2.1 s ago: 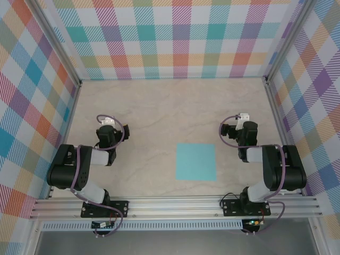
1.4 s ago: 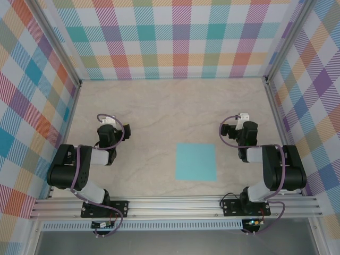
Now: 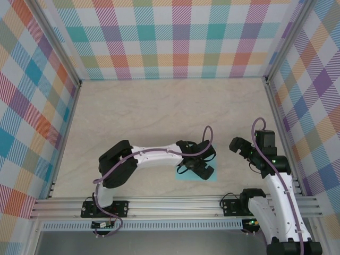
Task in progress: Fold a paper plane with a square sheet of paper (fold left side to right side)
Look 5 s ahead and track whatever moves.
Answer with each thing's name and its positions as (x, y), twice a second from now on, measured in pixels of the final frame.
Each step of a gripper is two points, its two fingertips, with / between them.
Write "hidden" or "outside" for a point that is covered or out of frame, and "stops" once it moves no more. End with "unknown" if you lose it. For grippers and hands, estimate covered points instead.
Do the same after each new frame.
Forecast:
light blue paper sheet: (196, 161) (194, 161) (178, 149) (174, 145) (174, 143) (173, 142) (172, 142) (171, 141) (174, 135) (185, 120) (183, 118)
robot's left gripper: (191, 160)/(206, 172) (184, 158)/(199, 168) (171, 144)/(187, 152) (166, 136)/(182, 142) (154, 133)/(170, 132) (157, 142)/(169, 139) (157, 144)/(168, 141) (157, 144)/(168, 142) (146, 133)/(159, 129) (145, 124)/(154, 121) (156, 112)/(159, 119)
robot's right gripper: (234, 144)/(252, 154) (234, 144)/(252, 154) (234, 144)/(251, 154) (229, 142)/(246, 152) (201, 139)/(219, 145) (185, 135)/(202, 139) (180, 139)/(198, 141) (174, 141)/(188, 143) (178, 136)/(182, 137) (188, 120)/(190, 120) (190, 119)/(191, 117)

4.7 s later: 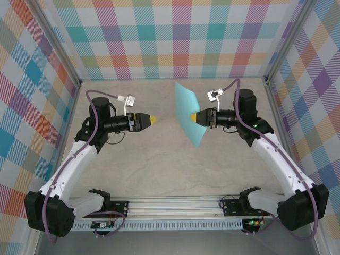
light blue paper sheet: (189, 114) (179, 121) (178, 123) (175, 138) (176, 140) (175, 140) (175, 140) (181, 139) (183, 138) stops
robot's left gripper: (148, 118)/(155, 119) (160, 113)/(162, 121) (164, 123)/(164, 123) (164, 140)/(164, 140) (165, 142)/(165, 142) (163, 141)/(163, 141) (162, 138)/(168, 136) (175, 133)/(182, 130) (179, 133)/(184, 131) (180, 134)/(183, 132) (173, 133)/(181, 130)
robot's right gripper: (191, 117)/(192, 116) (188, 123)/(188, 121) (188, 123)/(190, 120) (199, 126)/(217, 125) (188, 134)/(195, 137) (186, 135)/(191, 137) (186, 135)/(191, 137) (186, 135)/(190, 137) (193, 130)/(197, 133) (184, 131)/(188, 133) (189, 136)/(189, 136)

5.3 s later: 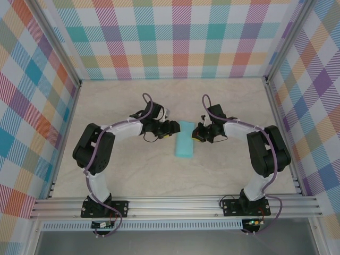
robot's left gripper: (172, 134)/(180, 131) (174, 140)/(181, 138) stops
robot's right gripper: (192, 138)/(192, 138) (191, 137)/(194, 139) (198, 135)/(204, 137) (200, 139)/(206, 141) (201, 140)/(206, 142) (201, 141)/(206, 143) (200, 141)/(206, 143) (200, 141)/(206, 143) (199, 141)/(205, 143) (198, 141)/(204, 143) (198, 140)/(202, 141)

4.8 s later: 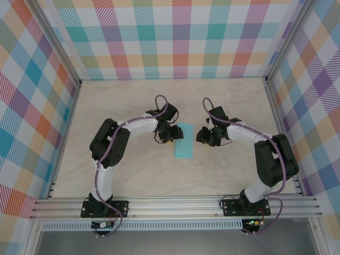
robot's left gripper: (173, 141)/(181, 139) (173, 141)/(181, 139) (173, 141)/(181, 139) (173, 141)/(181, 139) (173, 141)/(181, 139) (172, 141)/(182, 139) (183, 133)/(188, 132) (184, 142)/(188, 141) (180, 143)/(185, 142) (170, 143)/(176, 141) (180, 143)/(184, 142)
robot's right gripper: (198, 141)/(203, 142) (197, 139)/(202, 141) (197, 139)/(202, 141) (193, 138)/(194, 138) (191, 142)/(192, 142) stops

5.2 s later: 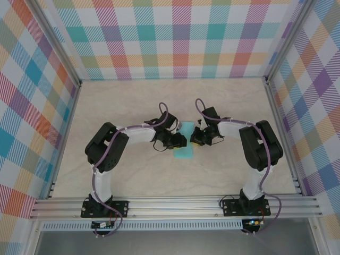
robot's left gripper: (181, 146)/(185, 145) (178, 150)/(182, 150) (170, 157)/(175, 156) (179, 149)/(183, 148) (179, 153)/(183, 152) (177, 158)/(181, 158) (175, 163)/(180, 164) (182, 148)/(186, 148) stops
robot's right gripper: (191, 143)/(192, 143) (191, 143)/(191, 143) (190, 143)/(191, 143) (190, 143)/(191, 143) (190, 143)/(191, 143) (190, 143)/(191, 143) (190, 143)/(191, 143) (190, 143)/(191, 143) (190, 143)/(191, 143) (194, 138)/(195, 138) (191, 156)/(192, 156)

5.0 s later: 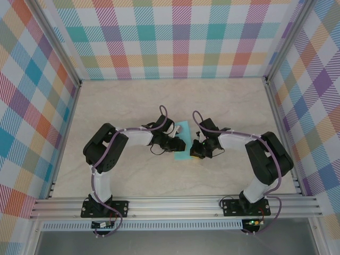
robot's left gripper: (182, 151)/(185, 150) (181, 147)/(185, 147) (179, 143)/(184, 143) (178, 141)/(182, 140) (176, 125)/(180, 124) (172, 119)/(177, 118) (169, 129)/(174, 128) (175, 145)/(180, 144) (176, 143)/(180, 142) (177, 144)/(182, 143) (178, 147)/(182, 146)
robot's right gripper: (191, 156)/(192, 156) (191, 156)/(192, 156) (191, 156)/(192, 156) (191, 156)/(192, 156) (191, 156)/(192, 156) (190, 155)/(192, 156) (193, 140)/(206, 142) (193, 137)/(205, 142) (189, 126)/(199, 130) (185, 124)/(194, 128) (184, 124)/(192, 127)

